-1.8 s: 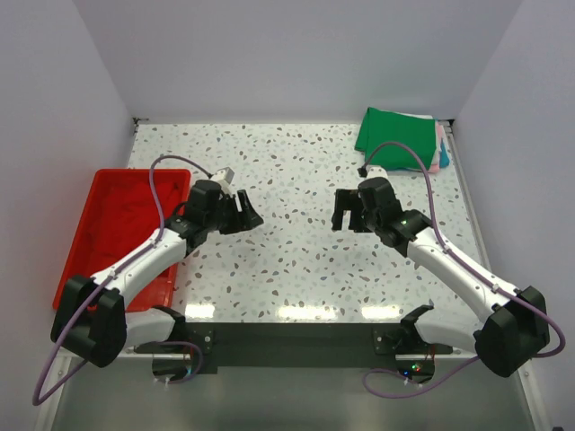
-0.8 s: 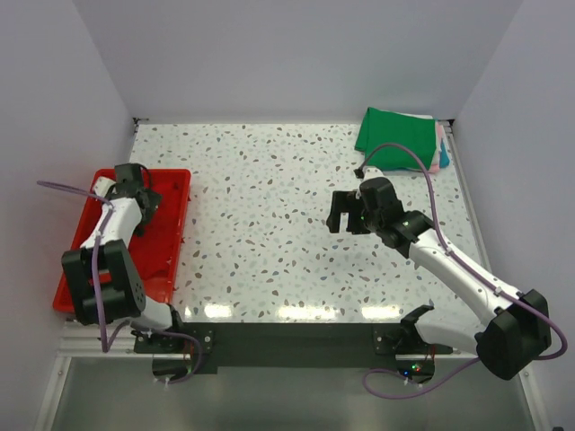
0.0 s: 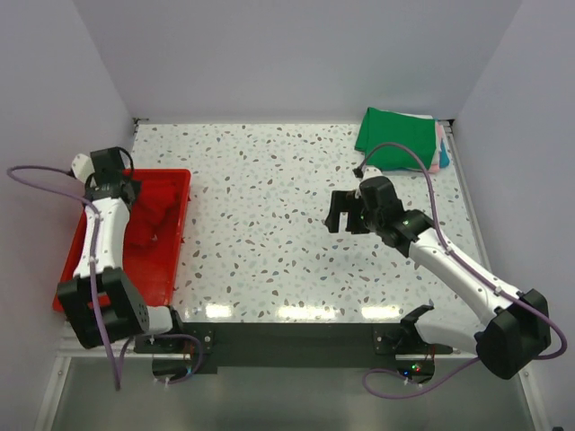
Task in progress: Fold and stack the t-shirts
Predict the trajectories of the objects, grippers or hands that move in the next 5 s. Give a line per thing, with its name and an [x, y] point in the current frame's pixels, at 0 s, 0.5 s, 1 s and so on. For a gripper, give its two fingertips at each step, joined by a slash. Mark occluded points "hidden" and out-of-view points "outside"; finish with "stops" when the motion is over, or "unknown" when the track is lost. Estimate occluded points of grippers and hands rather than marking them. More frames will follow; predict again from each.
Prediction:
red t-shirt: [139, 215] [237, 180] [287, 197] [289, 221] [293, 221] [297, 221] [292, 216] [281, 201] [278, 167] [280, 189] [283, 161]
robot's left gripper: [132, 193]/[132, 193] [208, 94]/[208, 94] [238, 198]/[259, 192] [254, 208]/[265, 205] [295, 226]/[309, 226] [309, 229]/[309, 229] [291, 197]/[291, 197] [253, 166]/[253, 166] [181, 119]/[181, 119] [151, 114]/[151, 114] [220, 57]/[221, 57]
robot's right gripper: [327, 222]/[356, 221] [328, 193]/[358, 193] [336, 200]/[367, 202] [320, 214]/[346, 214] [333, 213]/[357, 216] [341, 220]/[348, 222] [349, 209]/[349, 209] [354, 203]/[354, 203] [414, 119]/[414, 119] [460, 94]/[460, 94] [435, 104]/[435, 104]

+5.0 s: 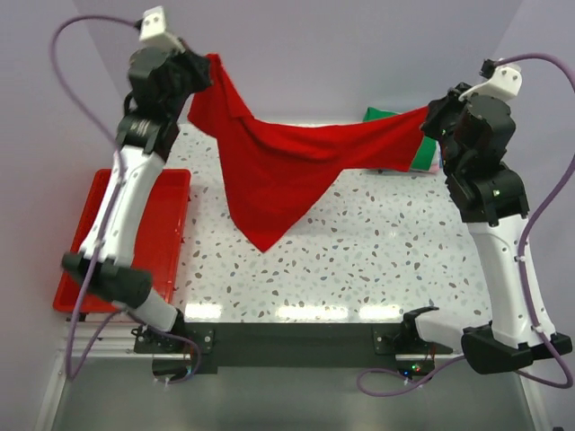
red t-shirt: [282, 160] [303, 172] [318, 181] [318, 181] [318, 182] [304, 182] [292, 203] [285, 181] [294, 116] [297, 145] [292, 194]
robot's left gripper: [210, 61]/[210, 61] [254, 186]/[271, 182] [247, 229]/[263, 221] [255, 232]/[268, 225] [260, 226]/[260, 226] [204, 167]/[204, 167] [131, 121]/[131, 121] [198, 74]/[198, 74] [170, 25]/[170, 25] [208, 174]/[208, 174] [200, 251]/[200, 251]
robot's right gripper: [435, 102]/[435, 102] [415, 169]/[415, 169] [407, 165]/[407, 165] [402, 166]/[402, 166] [400, 162]/[400, 162] [425, 139]/[425, 139] [523, 105]/[523, 105] [405, 45]/[405, 45] [432, 3]/[432, 3] [413, 187]/[413, 187] [403, 263]/[403, 263]

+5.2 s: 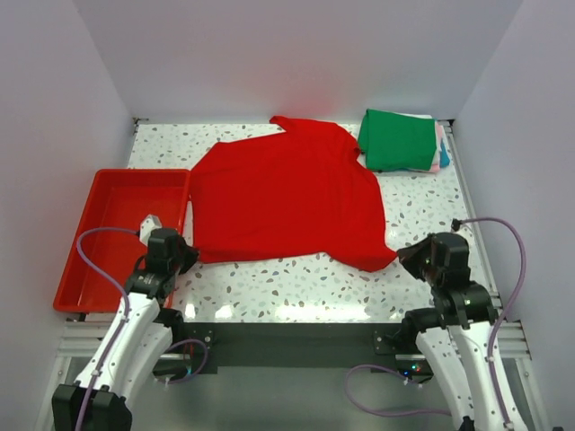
red t-shirt: [290, 197] [288, 186] [287, 182] [287, 180] stops
robot's left gripper: [196, 251]/[196, 251] [195, 222]/[195, 222] [196, 212]/[196, 212] [198, 205]/[198, 205] [199, 201]/[199, 201] [198, 199]/[199, 197] [195, 199]/[204, 188] [199, 215]/[207, 208] [196, 226]/[208, 214] [195, 231]/[207, 220] [197, 231]/[206, 223]
robot's right gripper: [399, 251]/[399, 251] [383, 181]/[383, 181] [370, 158]/[370, 158] [372, 152]/[372, 152] [373, 149]/[373, 149] [370, 145]/[370, 145] [360, 128]/[360, 128] [346, 145]/[346, 145] [345, 136]/[353, 139] [377, 188]/[388, 194] [375, 199]/[387, 206]

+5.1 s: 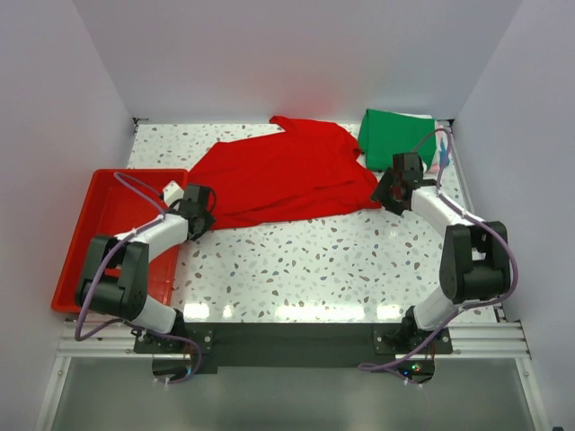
red t-shirt: [286, 177] [286, 177] [291, 180] [301, 195] [303, 217] stops
robot's left gripper: [197, 230]/[205, 223] [199, 226]/[199, 226] [198, 222]/[198, 222] [205, 249]/[205, 249] [197, 265]/[209, 254] [206, 239]/[215, 234] [205, 237]/[217, 232] [206, 229]/[217, 225] [212, 226]/[214, 225] stops
robot's right gripper: [373, 200]/[385, 207] [370, 205]/[378, 210] [389, 198]/[389, 198] [412, 241]/[412, 241] [412, 228]/[427, 242] [389, 232]/[401, 239] [379, 236]/[389, 241] [378, 237]/[388, 242] [377, 236]/[386, 241] [375, 238]/[384, 242] [378, 238]/[378, 238]

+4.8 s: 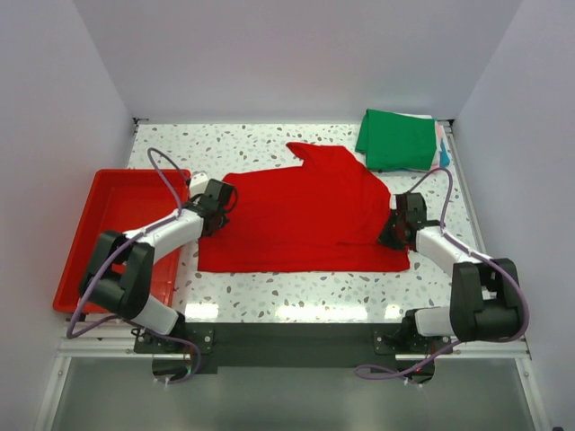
robot's left gripper: [213, 222]/[213, 222] [209, 224]/[209, 224] [205, 228]/[205, 228] [200, 231]/[200, 231] [195, 237]/[195, 237] [185, 240]/[197, 231] [190, 257]/[200, 251] [197, 260]/[197, 260] [199, 261]/[199, 261] [198, 265]/[198, 265] [198, 266]/[198, 266]
robot's right gripper: [378, 241]/[379, 241] [379, 223]/[379, 223] [371, 201]/[371, 201] [358, 194]/[358, 194] [344, 196]/[344, 196] [344, 189]/[357, 193] [359, 214]/[372, 217] [368, 227]/[382, 232] [377, 238]/[391, 244] [379, 234]/[393, 242] [385, 247]/[401, 255]

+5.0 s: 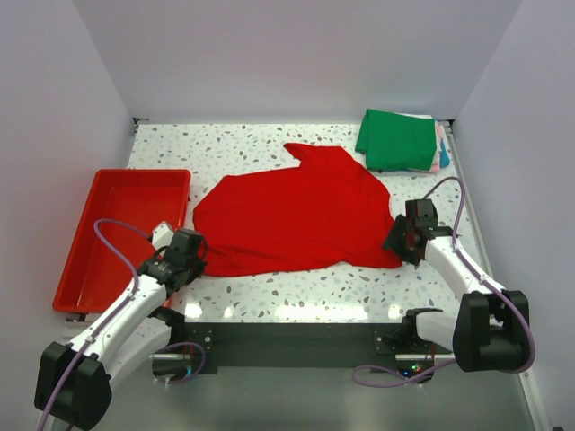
red t-shirt: [299, 217] [299, 217] [303, 218] [303, 220] [303, 221] [303, 221] [302, 228] [302, 233] stops
robot's left gripper: [198, 267]/[198, 267] [198, 268]/[198, 268] [197, 268]/[197, 268] [191, 270]/[204, 258] [222, 237]/[222, 237] [231, 253]/[231, 253] [226, 268]/[226, 268] [219, 197]/[231, 191] [215, 191]/[224, 188] stops
robot's right gripper: [385, 248]/[401, 257] [394, 256]/[394, 256] [410, 248]/[410, 248] [406, 238]/[418, 245] [366, 220]/[380, 224] [360, 240]/[373, 245] [369, 255]/[383, 261] [344, 176]/[360, 180] [327, 156]/[342, 157] [329, 160]/[344, 159] [334, 160]/[337, 159]

